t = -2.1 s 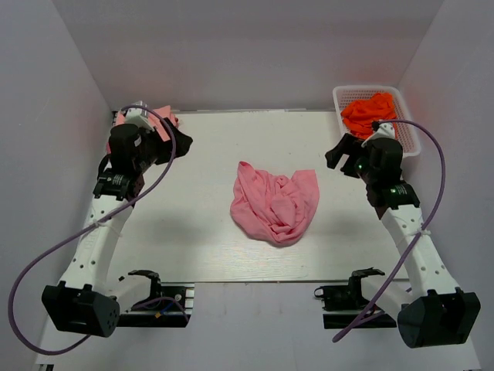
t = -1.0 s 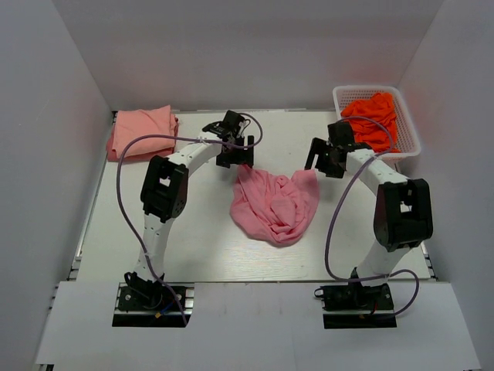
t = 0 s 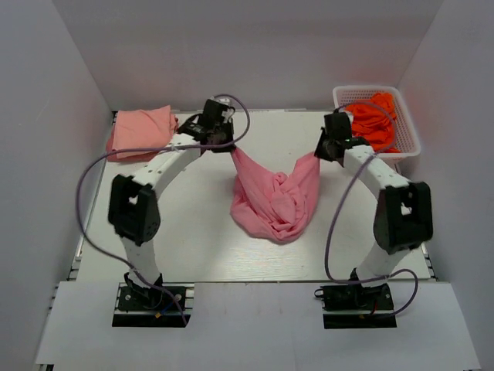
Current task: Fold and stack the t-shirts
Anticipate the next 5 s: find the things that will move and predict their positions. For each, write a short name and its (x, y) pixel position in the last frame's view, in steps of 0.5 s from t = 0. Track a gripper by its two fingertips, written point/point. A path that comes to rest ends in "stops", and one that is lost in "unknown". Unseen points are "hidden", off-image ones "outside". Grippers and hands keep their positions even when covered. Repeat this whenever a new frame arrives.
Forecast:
pink t-shirt: (276, 199) (266, 130) (279, 167) (282, 190) (288, 181) (286, 174) stops
robot's left gripper: (233, 148)/(233, 148) (158, 110)/(158, 110) (58, 124)/(58, 124) (78, 127)/(78, 127) (179, 144)/(179, 144) (182, 127)/(188, 122) (183, 127)/(202, 115) (199, 150)/(218, 139) (194, 176)/(214, 165) (181, 206)/(203, 192) (162, 205)/(177, 194)
robot's right gripper: (321, 153)/(321, 153) (381, 101)/(381, 101) (485, 93)/(485, 93) (486, 109)/(486, 109) (380, 108)/(380, 108) (351, 77)/(351, 78) (312, 87)/(336, 87) (278, 177)/(298, 178) (285, 194)/(306, 198) (305, 174)/(326, 180) (307, 165)/(331, 168)

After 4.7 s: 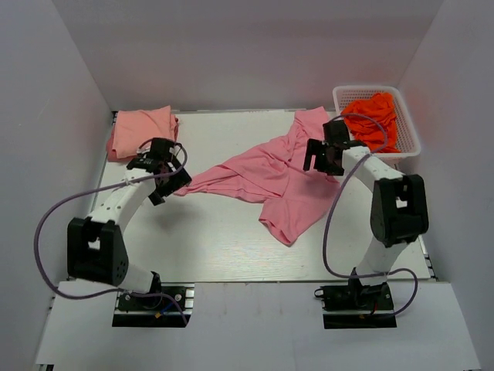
pink t-shirt: (284, 175) (284, 175) (284, 175) (284, 175) (284, 175) (284, 168) (288, 146) (296, 148) (288, 185) (273, 212) (262, 213)
robot's left gripper: (164, 200)/(186, 186) (164, 202)/(179, 190) (177, 189)/(178, 189) (180, 195)/(180, 195) (181, 196)/(181, 196) (180, 177)/(180, 177) (148, 99)/(148, 99) (115, 92)/(115, 92) (57, 137)/(57, 137) (112, 121)/(112, 121) (165, 141)/(178, 129)
robot's right gripper: (305, 169)/(328, 173) (303, 181)/(326, 184) (291, 204)/(315, 205) (288, 236)/(306, 241) (289, 239)/(293, 241) (300, 194)/(300, 194) (386, 99)/(386, 99) outside outside (452, 87)/(452, 87) (330, 108)/(332, 108)

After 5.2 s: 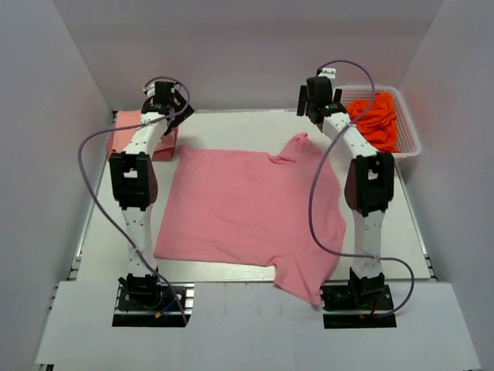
pink t-shirt: (259, 212) (259, 212) (259, 212) (259, 210) (264, 185) stops
robot's left gripper: (172, 128)/(190, 113) (176, 142)/(196, 129) (185, 177)/(207, 168) (189, 172)/(210, 164) (195, 156)/(216, 148) (181, 163)/(204, 151) (166, 235)/(188, 218) (179, 234)/(184, 229) (182, 230)/(182, 230) (182, 230)/(182, 230) (184, 221)/(184, 221)
robot's right gripper: (307, 108)/(329, 110) (302, 128)/(326, 130) (307, 192)/(329, 197) (304, 178)/(325, 182) (304, 145)/(325, 148) (305, 138)/(329, 140) (320, 209)/(342, 220) (322, 224)/(342, 239) (321, 238)/(339, 252) (330, 246)/(330, 246) (331, 231)/(331, 231)

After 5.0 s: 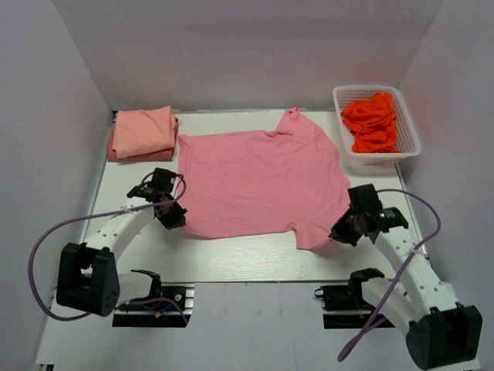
pink t-shirt: (266, 183) (264, 170) (263, 163) (262, 162) (262, 162) (260, 181) (259, 198) stops
robot's left gripper: (183, 224)/(183, 224) (187, 188)/(187, 188) (179, 175)/(179, 175) (171, 172)/(188, 155) (195, 187)/(212, 172) (190, 203)/(208, 188) (176, 223)/(197, 208) (172, 203)/(193, 188) (172, 209)/(193, 194) stops
robot's right gripper: (331, 234)/(331, 234) (330, 177)/(330, 177) (326, 148)/(327, 148) (307, 139)/(326, 147) (311, 169)/(331, 176) (319, 194)/(339, 204) (321, 211)/(342, 221) (297, 218)/(316, 225) (291, 218)/(304, 224) (300, 202)/(300, 202) (293, 191)/(293, 191)

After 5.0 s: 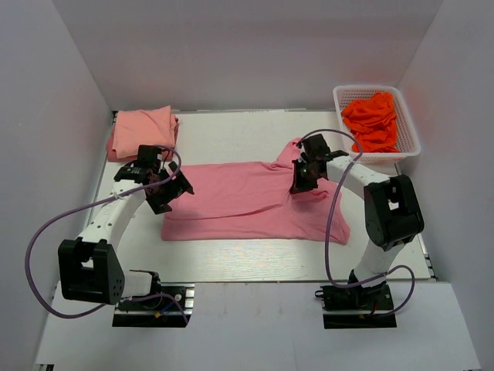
pink t-shirt: (259, 199) (259, 199) (259, 199) (259, 199) (259, 199) (259, 199) (259, 199) (259, 207) (259, 213) stops
robot's left gripper: (172, 209)/(193, 193) (174, 206)/(195, 190) (170, 178)/(190, 164) (166, 168)/(179, 160) (173, 167)/(173, 167) (174, 167)/(174, 167) (173, 169)/(173, 169) (166, 185)/(166, 185) (165, 194)/(165, 194) (146, 213)/(167, 197) (172, 199)/(191, 183)
robot's right gripper: (292, 191)/(292, 191) (282, 190)/(293, 190) (279, 148)/(301, 150) (285, 133)/(306, 137) (289, 134)/(309, 138) (296, 137)/(296, 137) (312, 132)/(312, 132) (335, 173)/(335, 173) (342, 197)/(342, 197) (333, 215)/(358, 226) (303, 197)/(324, 206)

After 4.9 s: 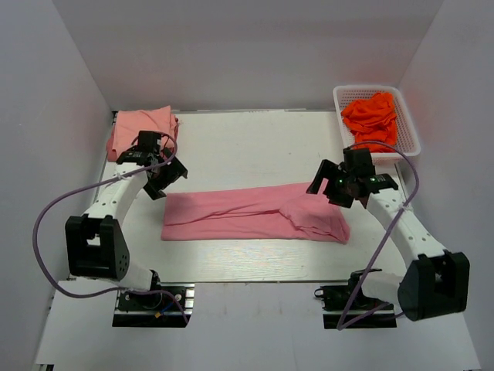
pink t-shirt: (259, 213) (254, 215) (247, 210) (249, 203) (249, 203) (249, 202) (249, 202) (250, 202) (252, 192) (266, 181) (270, 179)
robot's left gripper: (165, 195)/(185, 177) (175, 221)/(195, 206) (191, 261)/(216, 249) (215, 245)/(243, 241) (203, 235)/(230, 230) (206, 236)/(233, 231) (209, 232)/(236, 228) (189, 273)/(209, 265) (213, 262)/(213, 262) (237, 241)/(245, 239) (214, 236)/(239, 231)
robot's right gripper: (308, 190)/(329, 200) (302, 213)/(322, 224) (280, 158)/(298, 168) (273, 150)/(293, 152) (255, 198)/(277, 197) (255, 201)/(276, 203) (278, 169)/(297, 174) (278, 177)/(292, 181) (281, 158)/(282, 158) (300, 141)/(306, 144) (294, 153)/(315, 160)

